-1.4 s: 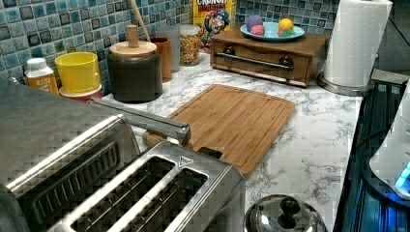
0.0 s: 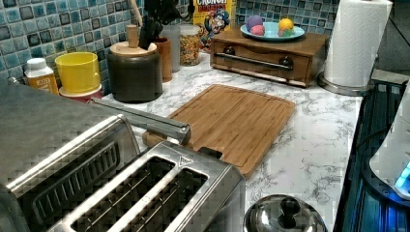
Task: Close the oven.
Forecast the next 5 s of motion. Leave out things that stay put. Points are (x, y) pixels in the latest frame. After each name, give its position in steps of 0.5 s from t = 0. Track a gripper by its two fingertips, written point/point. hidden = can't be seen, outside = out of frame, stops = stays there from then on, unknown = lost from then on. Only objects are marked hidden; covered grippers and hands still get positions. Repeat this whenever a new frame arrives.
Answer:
toaster oven door with steel handle: (120, 144) (120, 144) (120, 144) (120, 144) (120, 144) (120, 144) (120, 144) (120, 144) (119, 142) (112, 132) (94, 126)
black robot gripper: (146, 50)/(142, 47) (156, 92)/(152, 90) (161, 120)/(158, 119) (146, 117)/(143, 115) (140, 120)/(136, 119) (141, 121)/(137, 120) (142, 122)/(138, 120) (142, 122)/(138, 120) (141, 119)/(137, 117) (129, 95)/(124, 93) (90, 95)/(85, 93)

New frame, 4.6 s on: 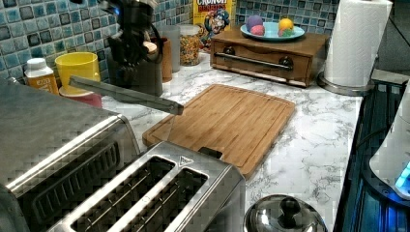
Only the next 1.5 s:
toaster oven door with steel handle: (111, 130) (91, 127) (81, 131) (81, 131)
black robot gripper: (126, 90)/(122, 88) (88, 96)/(83, 94) (78, 103)/(73, 101) (61, 88)/(56, 86)

